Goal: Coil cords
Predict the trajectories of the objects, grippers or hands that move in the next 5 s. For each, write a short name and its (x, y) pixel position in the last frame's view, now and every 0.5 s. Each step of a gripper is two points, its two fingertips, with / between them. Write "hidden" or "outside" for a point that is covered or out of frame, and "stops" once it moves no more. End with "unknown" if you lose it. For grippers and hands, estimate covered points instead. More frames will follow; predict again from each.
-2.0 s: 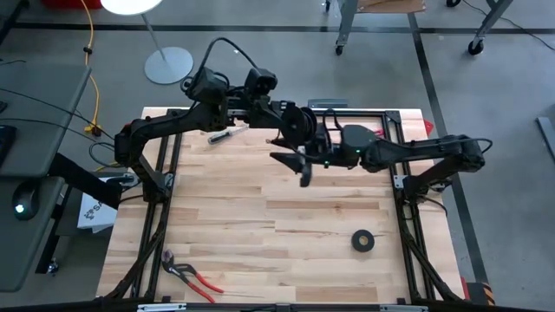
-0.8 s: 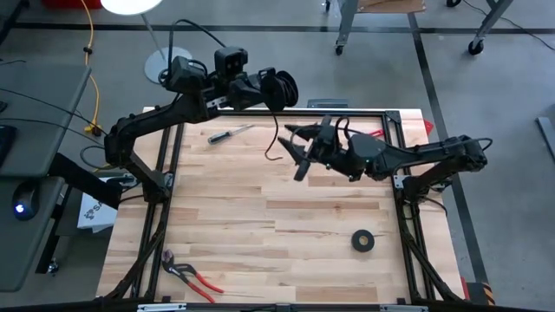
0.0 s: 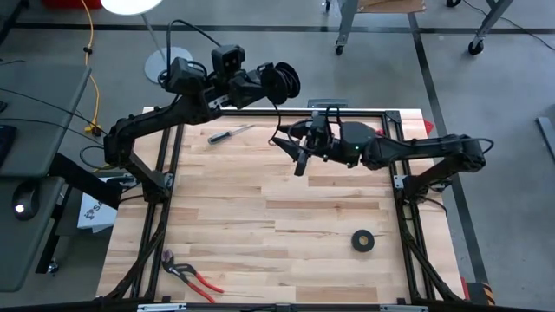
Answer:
black spool of cord: (282, 82) (282, 80) (283, 79) (283, 76) (269, 57) (245, 57) (239, 103) (251, 137) (288, 164) (300, 157) (308, 124)
robot's left gripper: (271, 91)/(271, 91) (272, 88)/(272, 88) (272, 87)/(272, 87) (271, 84)/(271, 84) (261, 67)/(261, 67) (238, 62)/(238, 62) (232, 106)/(232, 106) (242, 137)/(242, 137) (278, 165)/(278, 165) (287, 158)/(287, 158) (296, 127)/(296, 127)
robot's right gripper: (273, 138)/(277, 128) (265, 146)/(268, 137) (266, 141)/(269, 133) (267, 139)/(269, 135) (273, 142)/(273, 142) (278, 158)/(278, 158) (288, 160)/(288, 160) (297, 145)/(297, 145) (297, 134)/(297, 134) (297, 139)/(297, 139) (298, 140)/(298, 140)

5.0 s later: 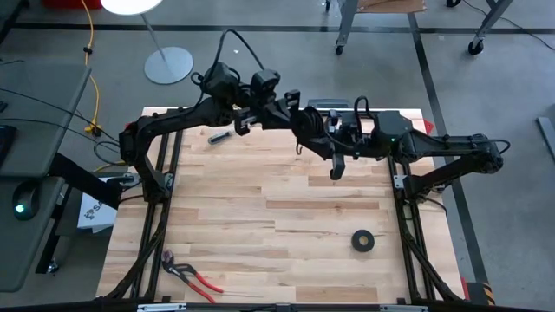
black spool of cord: (308, 124) (301, 109) (295, 106) (290, 90) (285, 79) (289, 95) (294, 109) (298, 118) (296, 117) (278, 108) (261, 99)
robot's left gripper: (296, 127)/(296, 127) (292, 113)/(292, 113) (285, 109)/(285, 109) (281, 96)/(281, 96) (271, 88)/(271, 88) (276, 103)/(276, 103) (283, 115)/(283, 115) (287, 124)/(287, 124) (288, 124)/(288, 124) (284, 109)/(284, 109) (261, 89)/(261, 89)
robot's right gripper: (298, 140)/(298, 140) (297, 139)/(297, 139) (298, 138)/(298, 137) (297, 137)/(298, 131) (289, 131)/(292, 125) (277, 125)/(281, 118) (280, 117)/(284, 111) (278, 123)/(282, 117) (277, 125)/(280, 120) (281, 121)/(281, 121) (278, 141)/(278, 141)

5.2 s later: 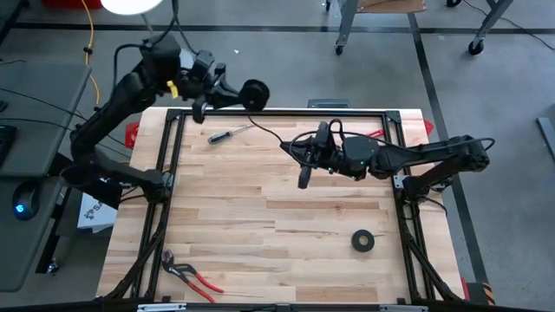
black spool of cord: (254, 95) (260, 126) (266, 156) (271, 186) (271, 202) (270, 207) (269, 204) (266, 203) (260, 204) (253, 204) (253, 205)
robot's left gripper: (248, 99)/(248, 99) (229, 123)/(229, 123) (244, 154)/(244, 154) (264, 186)/(264, 186) (267, 204)/(267, 204) (266, 206)/(266, 206) (264, 208)/(264, 209) (264, 201)/(264, 206) (255, 199)/(255, 205) (252, 193)/(252, 200) (249, 189)/(248, 197)
robot's right gripper: (281, 144)/(281, 144) (287, 147)/(287, 147) (287, 143)/(287, 143) (276, 163)/(276, 163) (270, 190)/(270, 190) (265, 198)/(265, 198) (264, 196)/(264, 196) (265, 195)/(265, 195) (267, 194)/(268, 194) (268, 192)/(268, 192) (270, 194)/(272, 189)

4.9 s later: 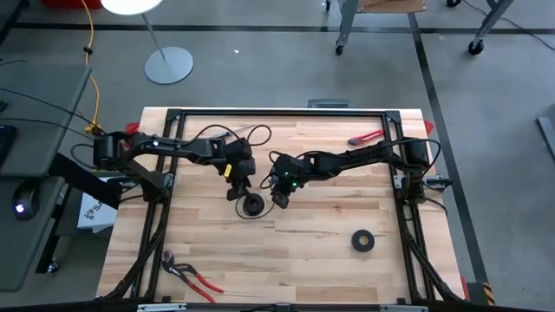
robot's left gripper: (249, 187)/(249, 195) (244, 188)/(244, 196) (233, 185)/(234, 191) (230, 193)/(230, 201) stops
robot's right gripper: (270, 194)/(272, 191) (277, 197)/(282, 188) (285, 182)/(291, 173) (307, 161)/(314, 153) (312, 168)/(318, 162) (303, 157)/(306, 147) (329, 185)/(322, 171) (355, 174)/(349, 162) (345, 185)/(341, 174) (338, 191)/(338, 181) (341, 192)/(341, 181)

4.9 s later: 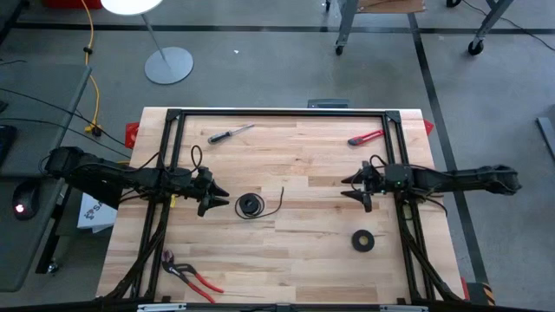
robot's left gripper: (228, 196)/(228, 203) (228, 196)/(228, 203) (228, 196)/(228, 203) (222, 188)/(220, 195) (217, 184)/(213, 191) stops
robot's right gripper: (340, 193)/(341, 183) (343, 188)/(343, 178) (349, 183)/(348, 172) stops

